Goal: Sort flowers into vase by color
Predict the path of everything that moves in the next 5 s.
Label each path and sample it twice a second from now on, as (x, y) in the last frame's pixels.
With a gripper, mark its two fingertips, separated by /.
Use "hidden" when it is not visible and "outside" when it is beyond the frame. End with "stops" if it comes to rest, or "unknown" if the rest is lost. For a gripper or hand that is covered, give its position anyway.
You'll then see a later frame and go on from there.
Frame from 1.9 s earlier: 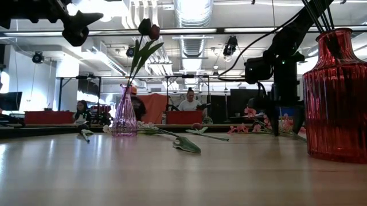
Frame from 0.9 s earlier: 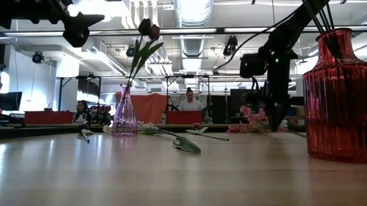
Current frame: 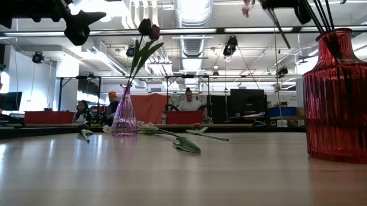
pink blossom sprig: (261, 7) hidden hidden (345, 10) (340, 12) (340, 13) (340, 13) hidden hidden (339, 11) (338, 13)
robot's left gripper: (106, 14)/outside (111, 7)/outside outside outside outside (233, 16)/outside (278, 66)/(341, 44) (307, 96)/outside (311, 105)/outside (314, 105)/outside (315, 104)/outside
robot's right gripper: (263, 9)/(263, 9) outside outside outside outside outside outside outside outside outside outside

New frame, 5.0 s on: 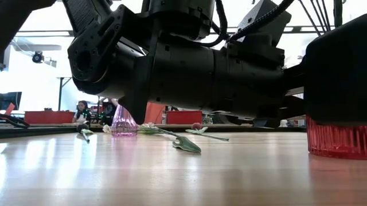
pink blossom sprig: (338, 13) (336, 14) (334, 17) (334, 17) (334, 17) hidden hidden (334, 20) stops
robot's left gripper: (315, 104)/outside (314, 104)/outside (312, 104)/(366, 99) (312, 104)/(366, 99) (312, 103)/outside (306, 96)/outside (291, 70)/(353, 67) (208, 29)/(231, 6) (107, 52)/(121, 29) (61, 80)/(84, 75) (64, 106)/(89, 105)
robot's right gripper: outside outside outside outside outside/(323, 14) outside/(336, 25) outside/(344, 39) outside/(348, 49) outside outside outside

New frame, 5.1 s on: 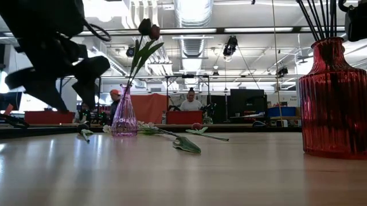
white blossom sprig: (143, 129) (143, 129) (143, 129) (143, 129) (143, 129) (143, 129) (158, 114) (172, 99) (181, 89) hidden hidden
robot's left gripper: (67, 112)/(93, 110) (114, 113)/(137, 101) (143, 121)/(168, 114) (152, 130)/(176, 122) (157, 138)/(181, 131) (163, 142)/(186, 138) (172, 139)/(174, 139) (178, 121)/(178, 121) (172, 48)/(172, 47) outside outside
robot's right gripper: outside outside outside outside outside outside outside outside outside outside/(354, 83) outside/(300, 6)

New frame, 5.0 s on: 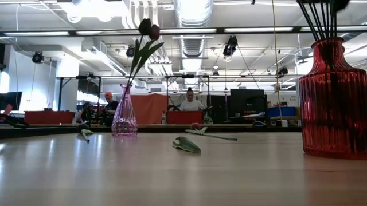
white blossom sprig: hidden hidden hidden hidden hidden hidden hidden (310, 9) (336, 15) (357, 23) (358, 23)
robot's left gripper: outside outside outside outside outside outside outside outside outside (259, 50)/(292, 26) (292, 97)/(350, 81)
robot's right gripper: outside/(300, 6) outside outside outside outside outside outside outside outside outside outside

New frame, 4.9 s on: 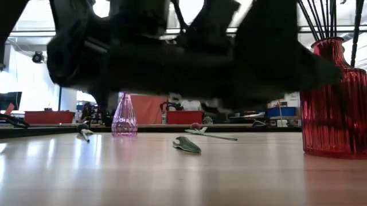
white blossom sprig: (358, 23) (358, 23) (358, 23) (358, 23) (359, 23) (360, 23) (364, 23) (353, 12) (346, 9) (345, 9) (342, 9)
robot's left gripper: (287, 92)/(342, 73) (292, 103)/(348, 89) (300, 107)/(362, 96) (298, 107)/(358, 96) (303, 104)/(366, 92) (304, 104)/(366, 91) (306, 104)/(361, 93) stops

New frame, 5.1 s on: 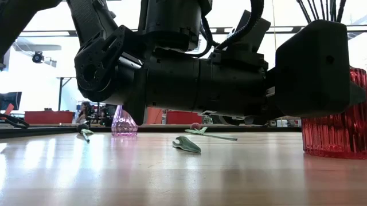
white blossom sprig: (342, 9) (341, 11) (339, 13) (338, 16) (337, 18) (336, 20) (335, 20) (335, 21) (336, 22) (338, 22) (335, 22)
robot's right gripper: outside outside outside outside outside outside outside outside outside (329, 0)/(328, 2) outside

